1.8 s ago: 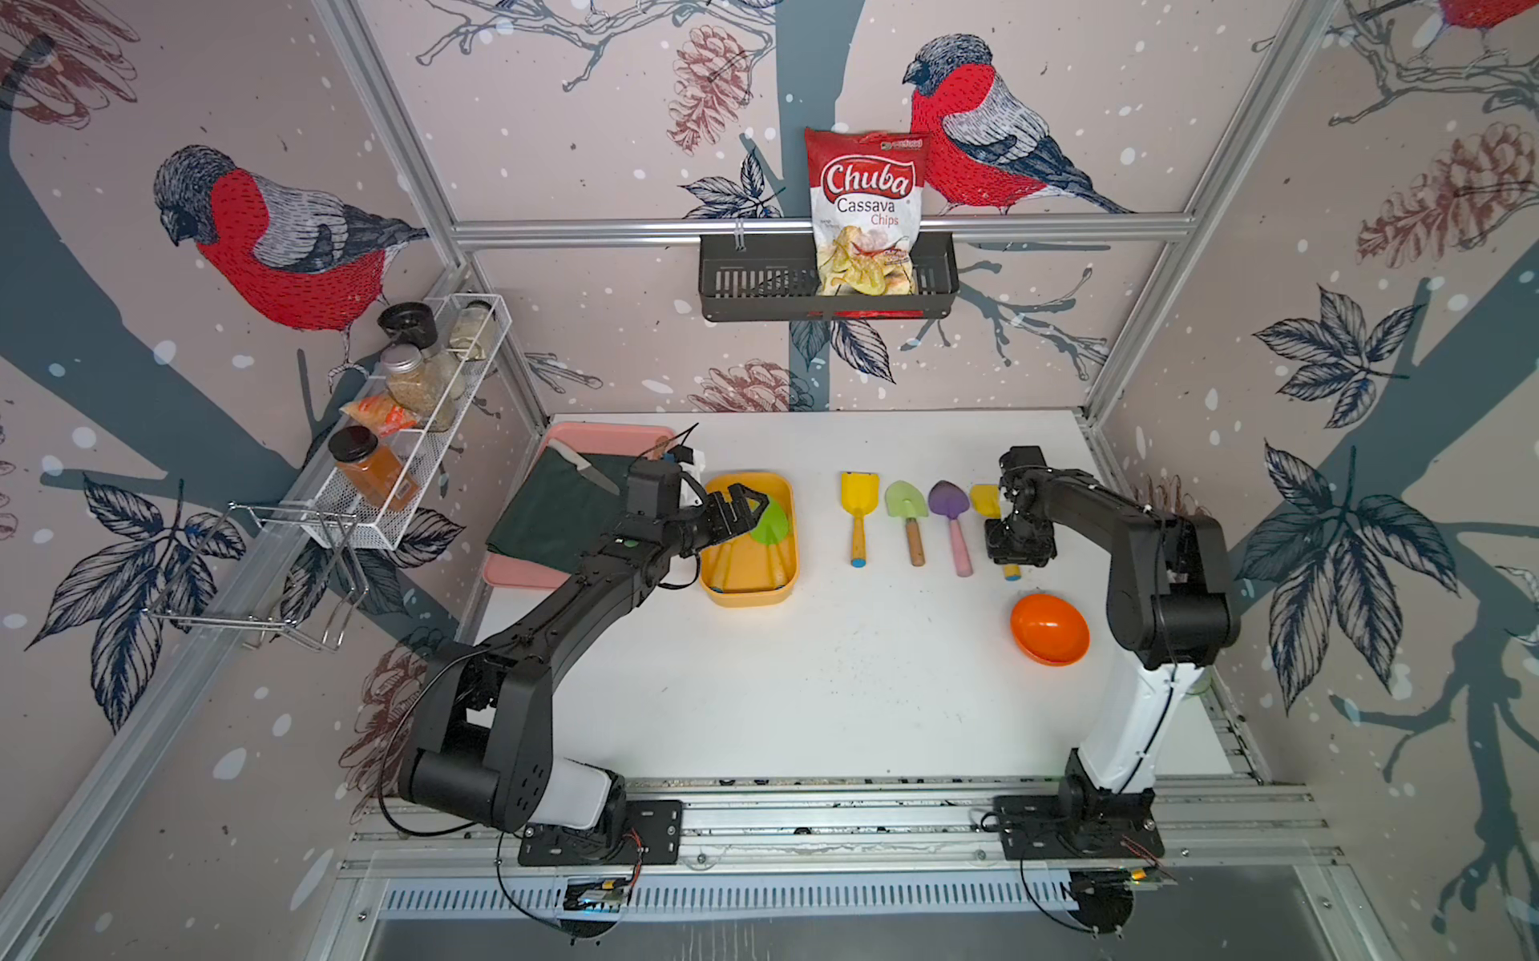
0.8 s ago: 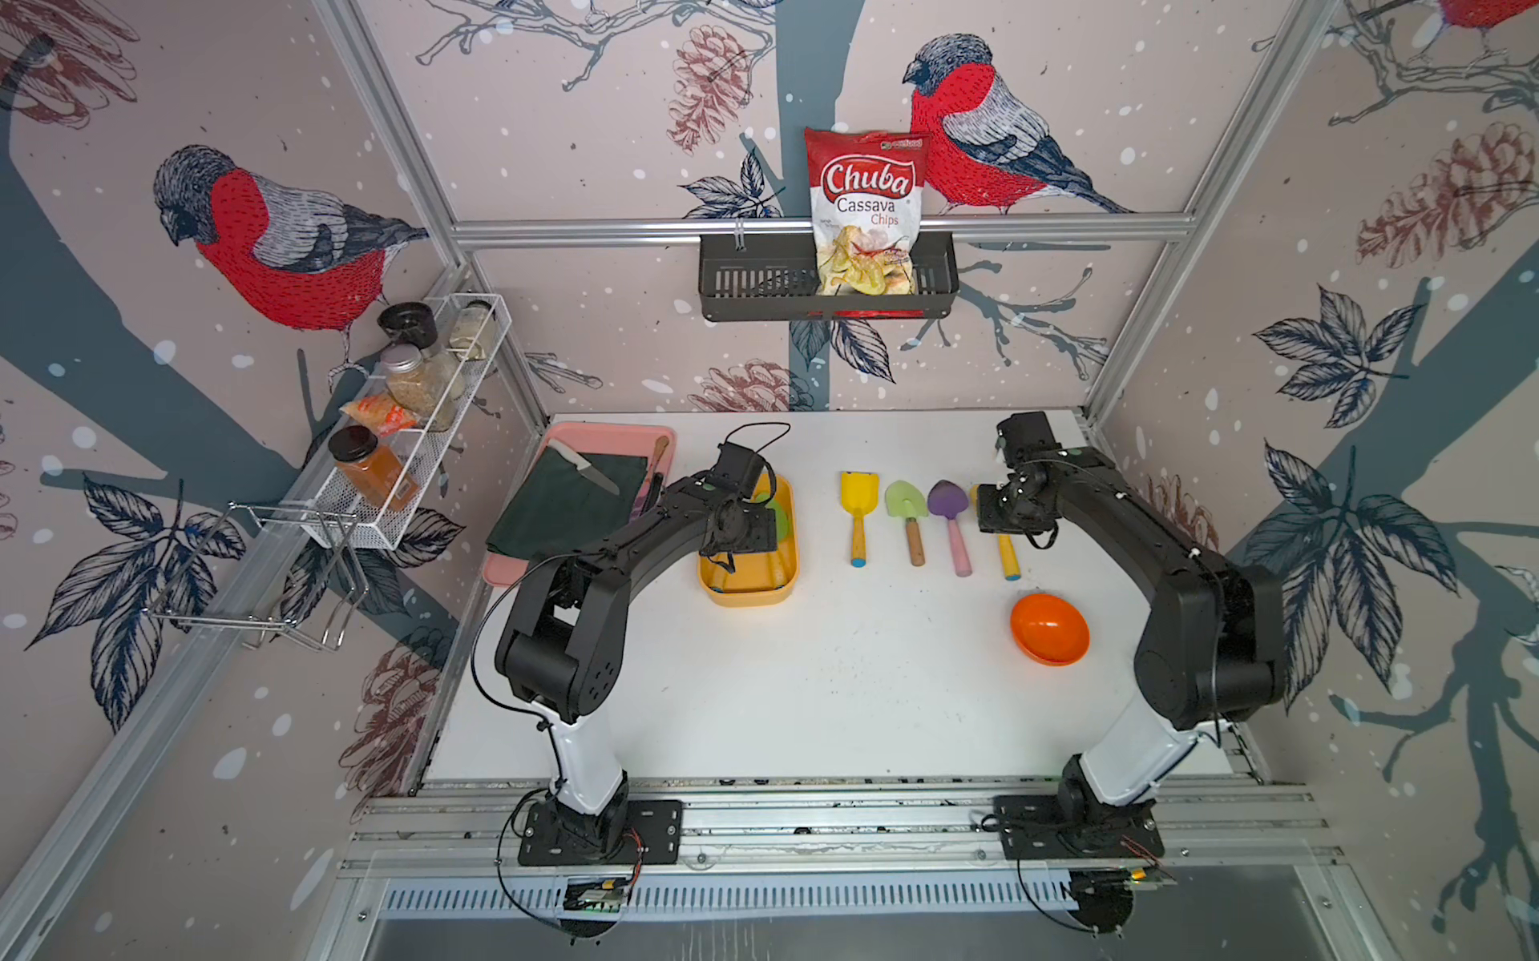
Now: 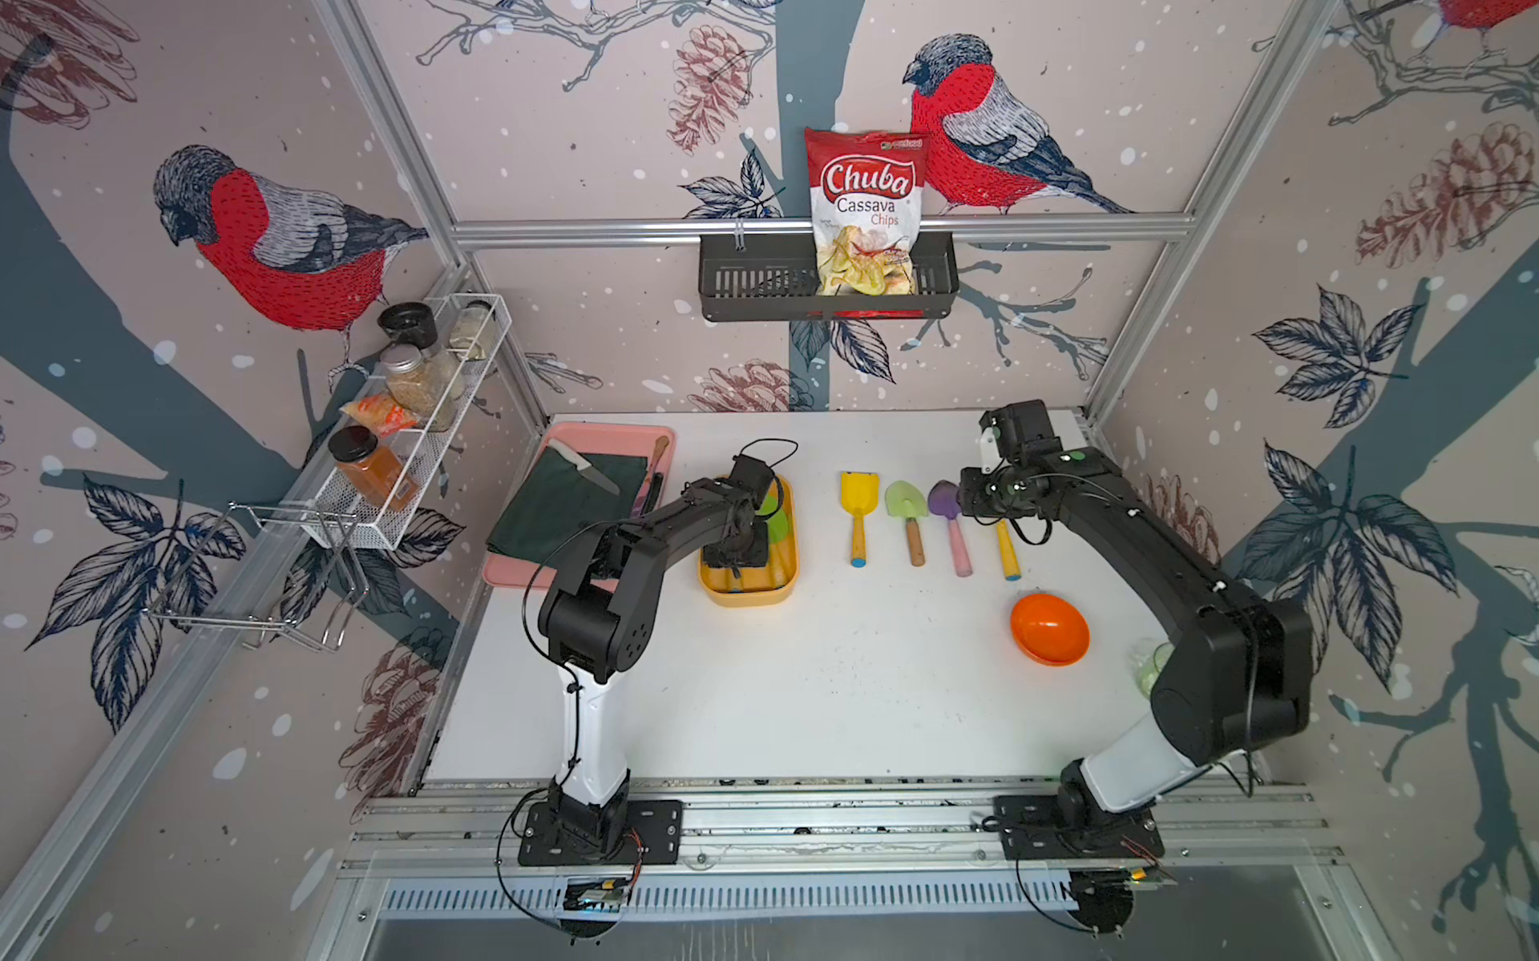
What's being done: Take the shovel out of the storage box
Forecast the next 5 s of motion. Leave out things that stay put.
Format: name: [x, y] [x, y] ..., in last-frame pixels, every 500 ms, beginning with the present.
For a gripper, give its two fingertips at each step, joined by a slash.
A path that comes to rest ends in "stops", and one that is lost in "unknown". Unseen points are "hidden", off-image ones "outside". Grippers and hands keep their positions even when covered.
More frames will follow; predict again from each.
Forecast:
yellow shovel with yellow handle: [738, 538] [738, 538] [748, 488] [765, 447] [765, 459] [802, 467] [846, 579] [878, 663] stops
robot's left gripper: [728, 560]/[754, 559] [732, 554]/[742, 553] [753, 506]/[762, 503] [778, 458]/[780, 454] [777, 469]/[779, 465] [766, 482]/[775, 462] [716, 496]/[756, 476] [719, 520]/[764, 504] [723, 530]/[768, 514] [735, 533]/[782, 523] [748, 556]/[781, 554]
robot's right gripper: [957, 498]/[980, 499] [946, 499]/[968, 500] [865, 495]/[886, 495] [775, 499]/[788, 496] [769, 497]/[776, 496] [781, 501]/[788, 501] [850, 633]/[866, 629] [886, 698]/[902, 696] [873, 690]/[895, 688] [856, 679]/[894, 676] [887, 630]/[925, 630]

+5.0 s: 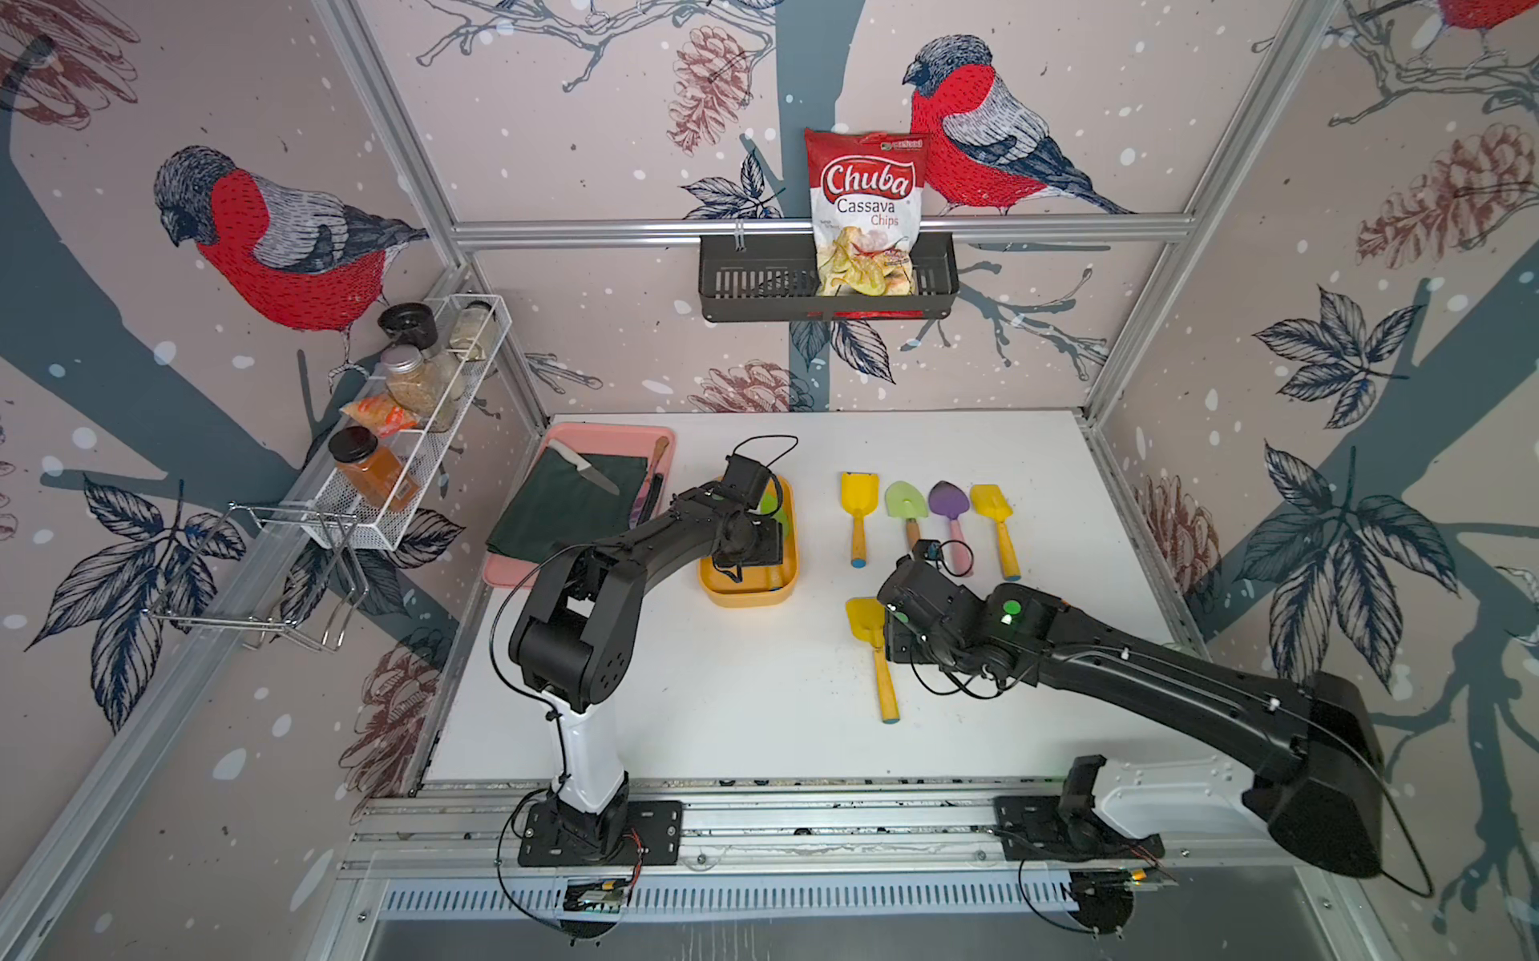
green shovel with yellow handle: [767, 531] [767, 531] [767, 531] [762, 485] [765, 466] [765, 473] [781, 479] [865, 546] [934, 617] [931, 645] [931, 655]
robot's left gripper: [747, 555]/[780, 553] [756, 559]/[776, 559] [762, 556]/[772, 556] [765, 502]/[772, 498] [774, 474]/[774, 470] [772, 475]/[772, 471] [776, 486]/[774, 475] [749, 486]/[771, 466] [717, 524]/[758, 506] stops
robot's right gripper: [886, 630]/[924, 630] [890, 632]/[928, 632] [876, 618]/[913, 618] [841, 549]/[871, 549] [780, 521]/[795, 519] [761, 511]/[769, 511] [762, 517]/[767, 518] [864, 573]/[877, 574] [946, 667]/[962, 666] [936, 690]/[952, 688] [937, 696]/[953, 694]

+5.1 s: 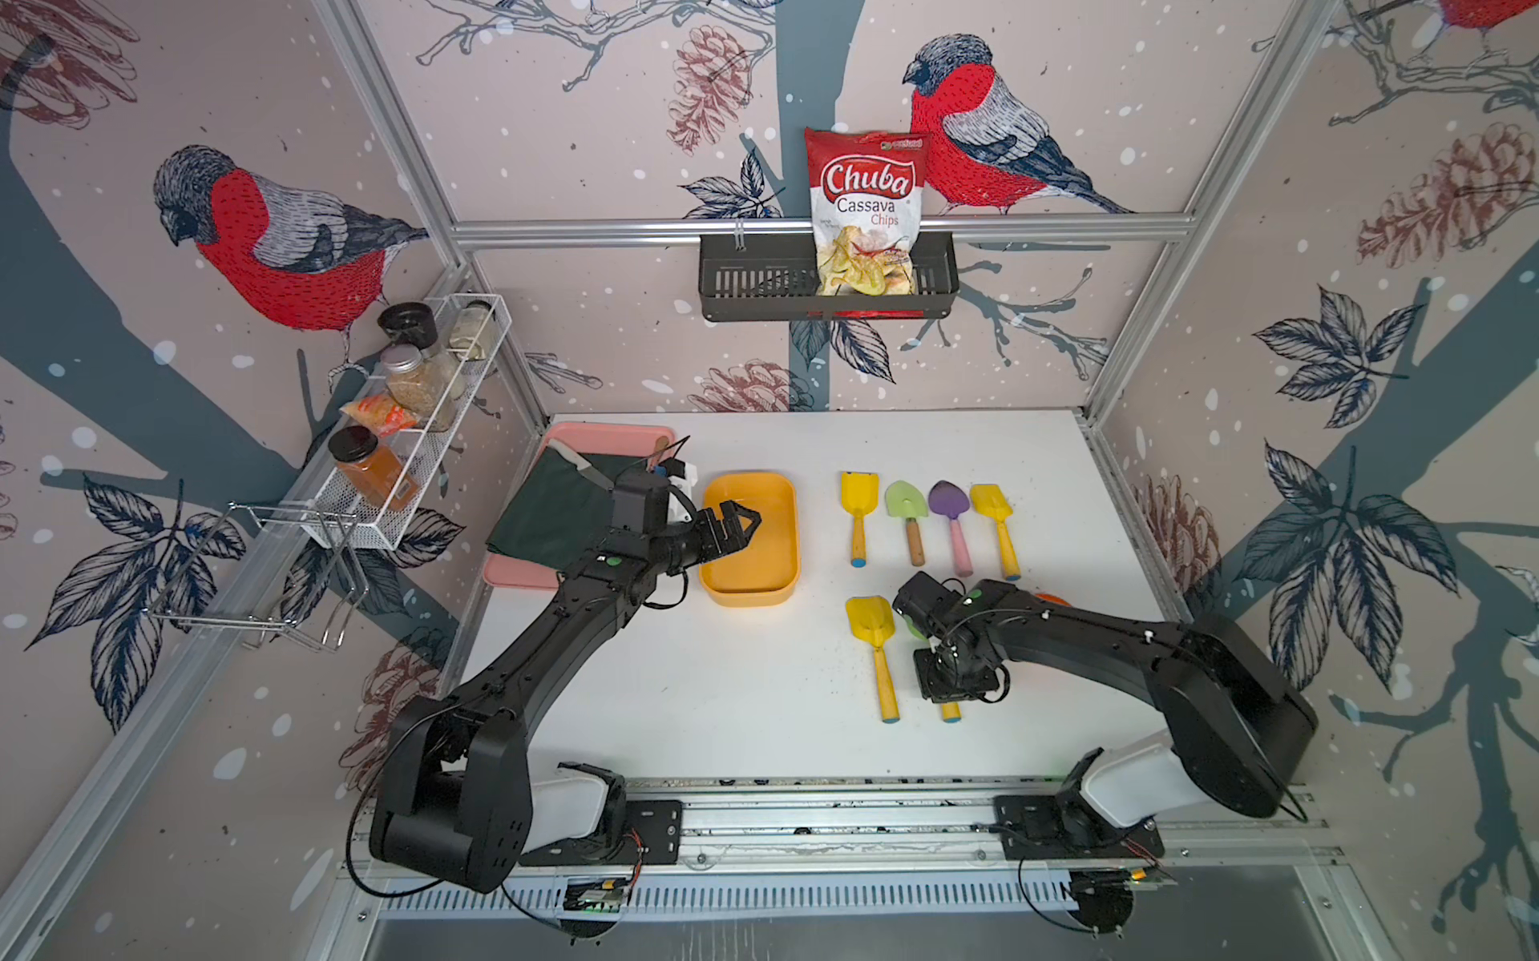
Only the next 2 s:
robot's left gripper: [715, 535]/[758, 518] [715, 538]/[758, 522] [683, 507]/[727, 491] [586, 530]/[644, 518] [582, 564]/[639, 553]
robot's right gripper: [935, 696]/[952, 694] [929, 704]/[959, 701] [910, 608]/[974, 610] [1020, 529]/[1080, 544] [1034, 540]/[1090, 558]

